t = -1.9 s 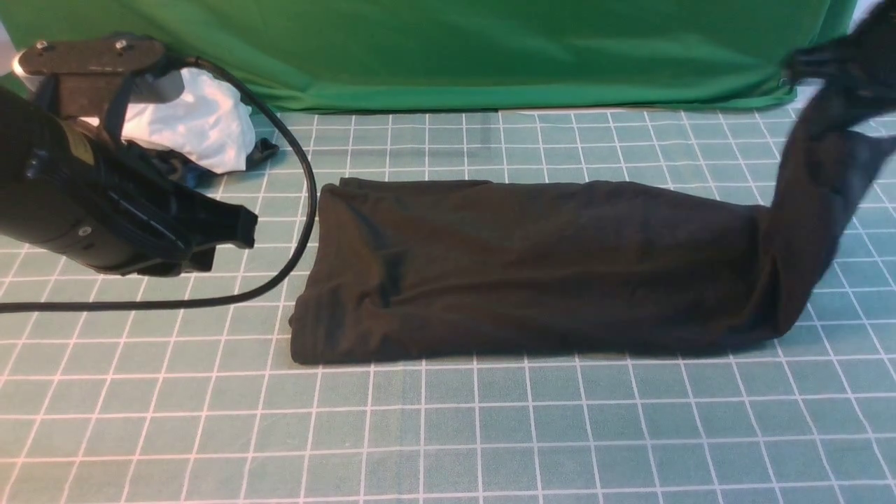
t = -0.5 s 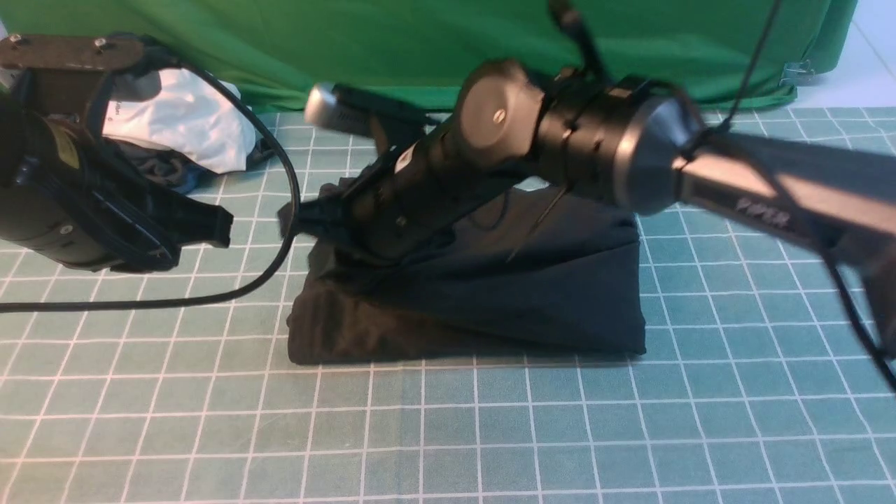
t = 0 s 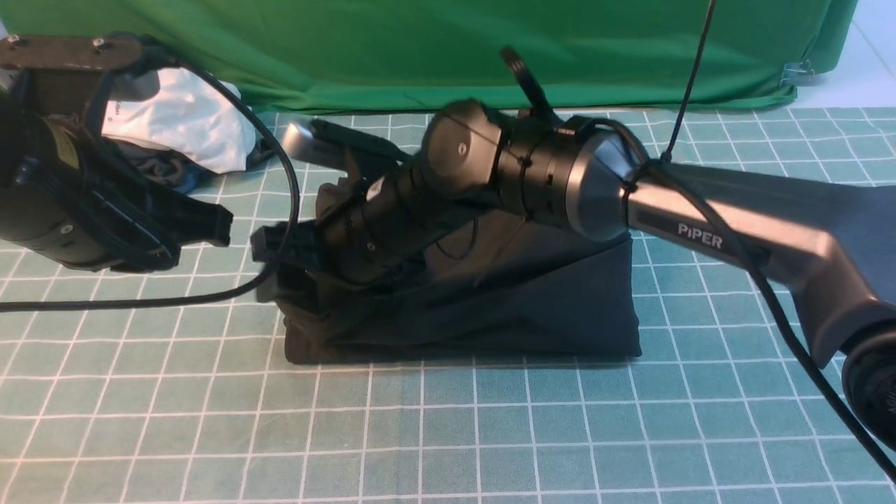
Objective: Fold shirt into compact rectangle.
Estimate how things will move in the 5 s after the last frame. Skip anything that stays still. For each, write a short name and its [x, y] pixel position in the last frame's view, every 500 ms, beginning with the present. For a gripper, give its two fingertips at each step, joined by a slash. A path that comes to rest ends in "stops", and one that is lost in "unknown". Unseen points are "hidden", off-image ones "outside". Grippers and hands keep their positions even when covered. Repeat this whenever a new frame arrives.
dark gray shirt: [466, 276] [465, 274] [465, 274] [466, 274] [465, 274] [463, 274] [449, 276] [435, 279] stops
robot's left gripper: [163, 248]/[164, 249] [170, 245]/[171, 245] [299, 263]/[300, 262] [333, 287]/[368, 278] [342, 279]/[343, 279] [298, 299]/[299, 299] [260, 285]/[292, 287] [213, 229]/[266, 234] [321, 289]/[321, 289] [296, 302]/[297, 302] [301, 297]/[301, 297]
robot's right gripper: [267, 294]/[314, 296] [384, 174]/[399, 169] [655, 92]/[657, 91] [789, 148]/[790, 147] [788, 146]/[789, 145] [786, 146]/[788, 145] [781, 136]/[782, 136] [744, 161]/[746, 160] [667, 172]/[678, 165] [567, 222]/[586, 197] [567, 218]/[569, 214]

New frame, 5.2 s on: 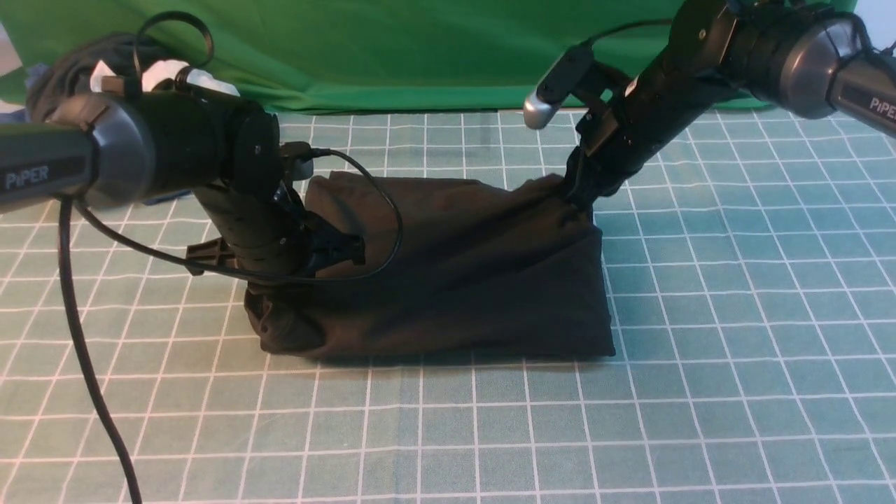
robot's left gripper: [301, 297]/[302, 297] [309, 295]/[310, 295] [298, 232]/[299, 232] [384, 244]/[385, 244] [449, 168]/[449, 168] [509, 148]/[511, 148] [522, 150]/[566, 153] [536, 161]/[566, 164] [556, 172]/[556, 172] [558, 152]/[559, 152] [547, 154]/[548, 155]
robot's right gripper: [566, 197]/[567, 195] [566, 174]/[568, 171] [566, 152]/[582, 137] [650, 150]/[676, 137] [647, 242]/[648, 242] [602, 283]/[640, 277] [593, 319]/[631, 311] [591, 313]/[628, 306] [578, 312]/[615, 303] [590, 309]/[595, 307] [593, 325]/[597, 324]

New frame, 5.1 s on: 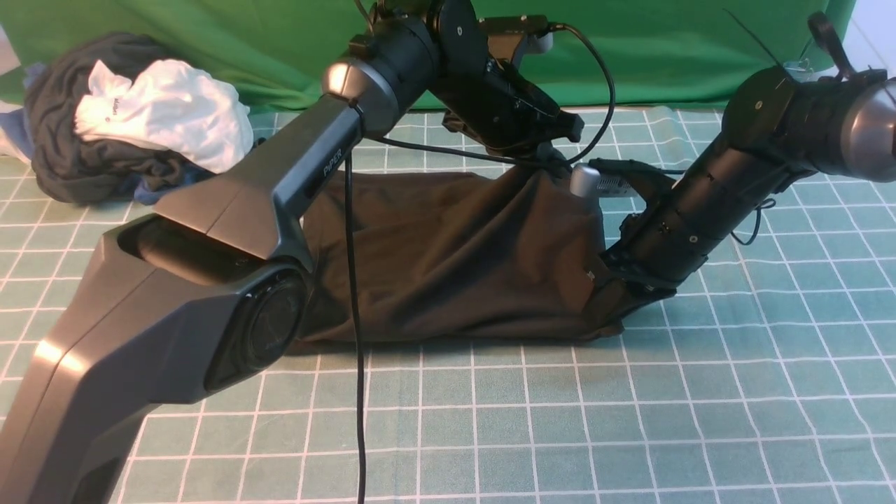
robot's left gripper: [546, 155]/[547, 155] [514, 145]/[554, 152] [501, 117]/[506, 118] [376, 171]/[377, 172] [301, 244]/[314, 247] [293, 262]/[335, 267] [296, 248]/[297, 248] [282, 237]/[288, 238] [238, 201]/[264, 204] [285, 342]/[286, 342] [282, 314]/[283, 314]
robot's right gripper: [593, 324]/[598, 323] [589, 351]/[621, 346] [646, 221]/[662, 215] [697, 167]/[699, 166] [675, 181]/[676, 181] [659, 192]/[660, 191] [655, 194]/[657, 193] [647, 189]/[650, 188] [591, 175]/[594, 174] [555, 216]/[559, 215] [559, 177]/[563, 177]

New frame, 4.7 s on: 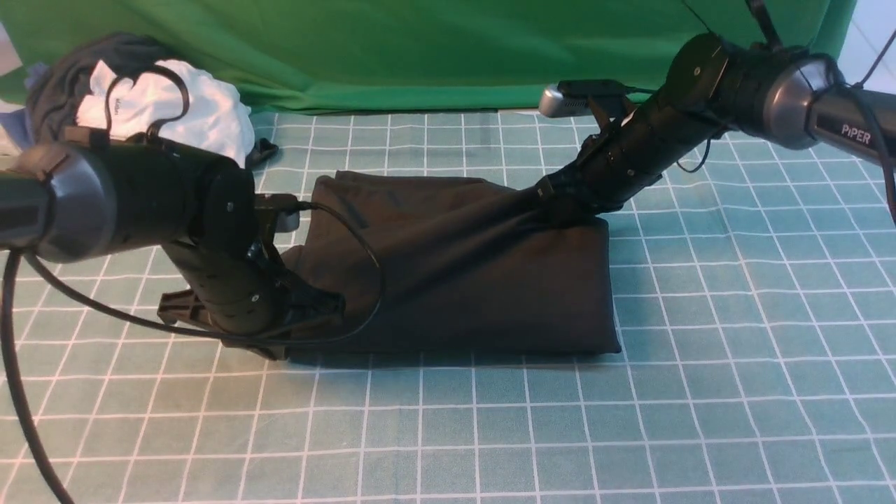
robot's left gripper: [280, 351]/[280, 351] [291, 292]/[291, 292] [299, 263]/[300, 263] [263, 207]/[264, 207] [156, 181]/[157, 181] outside outside outside outside outside [32, 422]/[34, 422]
robot's right gripper: [553, 218]/[557, 218] [558, 174]/[562, 173] [553, 181]/[556, 180] [588, 106]/[591, 105] [713, 4]/[717, 2] outside outside outside outside stops

